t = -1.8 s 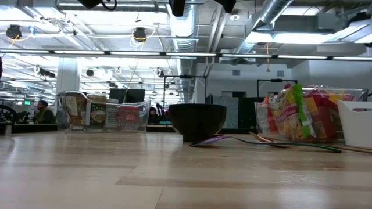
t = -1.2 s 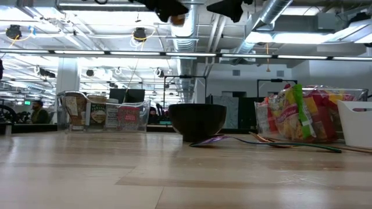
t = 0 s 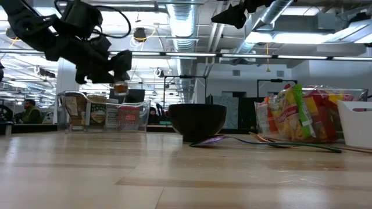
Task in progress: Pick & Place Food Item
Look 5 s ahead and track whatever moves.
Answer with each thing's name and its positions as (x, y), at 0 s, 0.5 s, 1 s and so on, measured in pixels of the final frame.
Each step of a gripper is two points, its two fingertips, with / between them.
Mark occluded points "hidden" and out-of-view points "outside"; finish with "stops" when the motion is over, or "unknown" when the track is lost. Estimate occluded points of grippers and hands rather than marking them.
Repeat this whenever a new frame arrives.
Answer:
small spice jar: (121, 85) (120, 93) (118, 101) (117, 109) (117, 110) (117, 110) (116, 111) (114, 117) (112, 123) stops
robot's left gripper: (121, 80)/(129, 77) (118, 95)/(127, 93) (117, 100)/(126, 98) (117, 102)/(126, 101) (116, 105)/(125, 103) (116, 105)/(126, 104) (116, 105)/(125, 104) (114, 105)/(126, 103) (115, 103)/(128, 101) (136, 70)/(145, 67) (141, 18)/(136, 11)
robot's right gripper: outside/(213, 19) outside/(213, 19) outside/(212, 19) outside/(212, 18) outside/(212, 18) outside/(212, 18) outside/(212, 18) outside/(212, 18) outside/(212, 18) (218, 4)/(214, 23) (229, 42)/(228, 59)

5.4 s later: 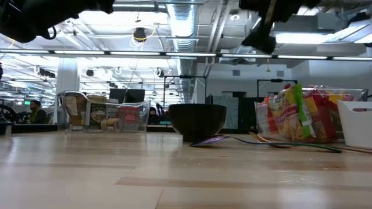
robot's right gripper: (250, 6)/(242, 45) outside/(291, 40) (309, 76)/(317, 99) (262, 95)/(276, 108) (246, 98)/(247, 101) (242, 119)/(237, 115) (233, 133)/(229, 128) (243, 144)/(238, 141) (238, 146)/(235, 145) stops

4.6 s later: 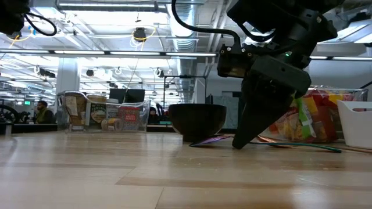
iridescent purple serving spoon: (264, 143) (264, 143) (272, 143) (290, 118) (323, 55) (350, 9) (355, 33) (359, 56) (362, 73) (364, 89) (366, 105)
robot's right gripper: (237, 146)/(236, 145) (235, 146)/(235, 145) (235, 145)/(235, 145) (248, 133)/(247, 133) (321, 65)/(320, 65) outside outside outside outside outside outside

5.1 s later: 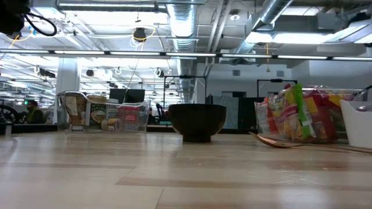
robot's right gripper: outside outside outside outside outside outside outside outside outside (312, 82)/(313, 84) (292, 87)/(292, 92)

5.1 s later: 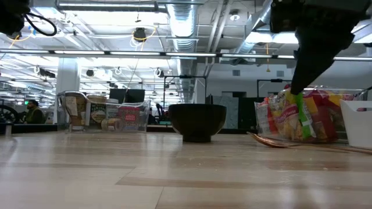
copper serving spoon: (309, 145) (309, 145) (309, 145) (308, 145) (303, 141) (291, 113) (307, 53) (333, 41) (351, 68) (364, 86) (366, 86)
robot's right gripper: (293, 88)/(292, 93) (319, 137)/(310, 133) (310, 149)/(303, 144) (308, 149)/(304, 148) (298, 144)/(298, 144) (266, 112)/(266, 112) (283, 51)/(283, 51) (342, 38)/(342, 38) outside outside outside

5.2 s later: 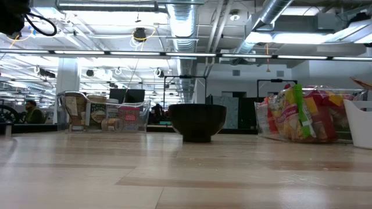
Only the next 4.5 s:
copper serving spoon: (366, 86) (363, 106) hidden hidden hidden hidden hidden hidden hidden hidden
white plastic bin: (364, 124) (364, 124) (363, 125) (362, 125) (360, 125) (350, 126) (345, 127) stops
robot's right gripper: outside outside outside outside outside (343, 121)/(346, 120) (337, 122)/(340, 121) (350, 104)/(354, 105) (317, 25)/(317, 30) (262, 16)/(263, 20)

